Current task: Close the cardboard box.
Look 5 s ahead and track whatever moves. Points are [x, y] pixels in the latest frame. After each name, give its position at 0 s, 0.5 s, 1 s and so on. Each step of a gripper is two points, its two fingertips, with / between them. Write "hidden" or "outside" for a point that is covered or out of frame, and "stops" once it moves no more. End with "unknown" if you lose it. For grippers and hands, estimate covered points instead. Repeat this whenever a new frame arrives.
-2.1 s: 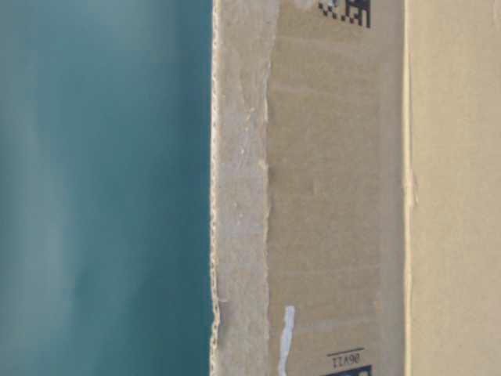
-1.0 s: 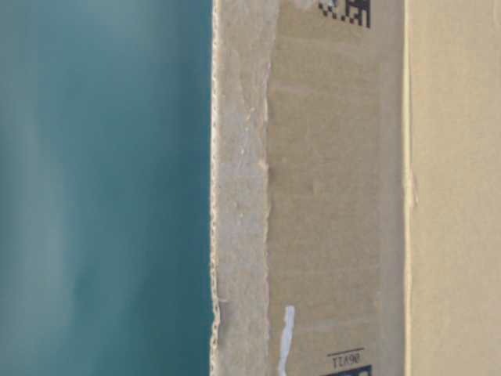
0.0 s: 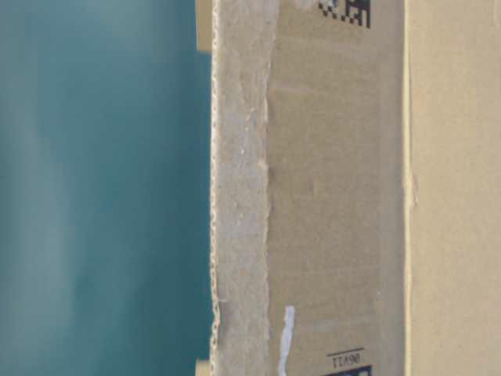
left gripper: outside outside [290, 290]/[293, 294] [297, 230]/[301, 234] [310, 192]/[313, 196] [327, 201]/[330, 205] [329, 202]/[332, 206] [329, 202]/[332, 206] [329, 202]/[332, 206] [325, 201]/[329, 204] [287, 183]/[292, 186]
right gripper: outside outside [297, 90]/[302, 86] [313, 98]/[318, 94] [310, 97]/[314, 93] [302, 94]/[307, 90] outside outside outside [264, 7]/[275, 4] [307, 27]/[318, 22]

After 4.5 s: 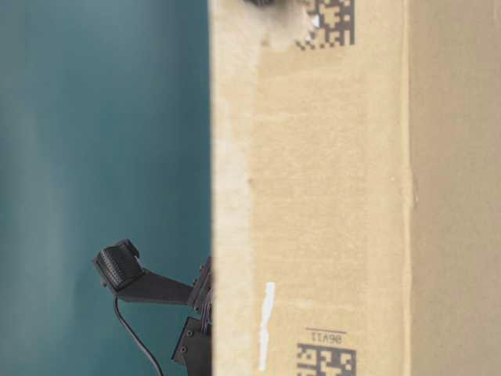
cardboard box: [376, 188] [379, 190] [383, 192] [384, 192] [384, 192] [384, 192] [384, 192] [401, 190] [410, 190] stops
left gripper: [329, 202]/[332, 206] [290, 184]/[296, 188] [251, 166]/[259, 169] [176, 181]/[183, 186] [248, 209]/[249, 214] [249, 213]/[250, 218] [246, 223]/[248, 229] [298, 247]/[299, 254] [328, 255]/[333, 262] [330, 256]/[337, 262] [319, 269]/[329, 276]
right gripper: [260, 5]/[271, 2] [303, 25]/[315, 21] [347, 45]/[358, 39] [356, 50]/[368, 44] [355, 52]/[367, 45] [355, 52]/[366, 45] [354, 53]/[366, 46] [351, 52]/[364, 45] [345, 57]/[357, 52] [328, 73]/[340, 66] [330, 73]/[342, 66]

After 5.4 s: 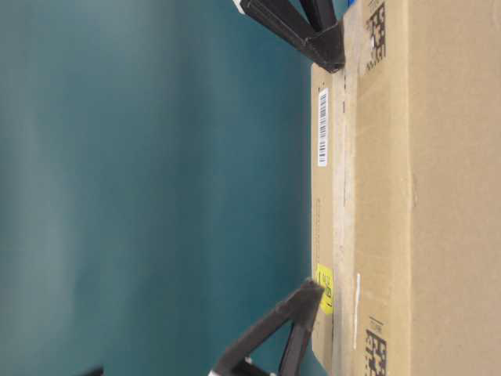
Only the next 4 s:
left gripper: [311, 280]/[323, 287] [323, 310]/[335, 316] [330, 326]/[343, 332] [330, 324]/[343, 330] stops

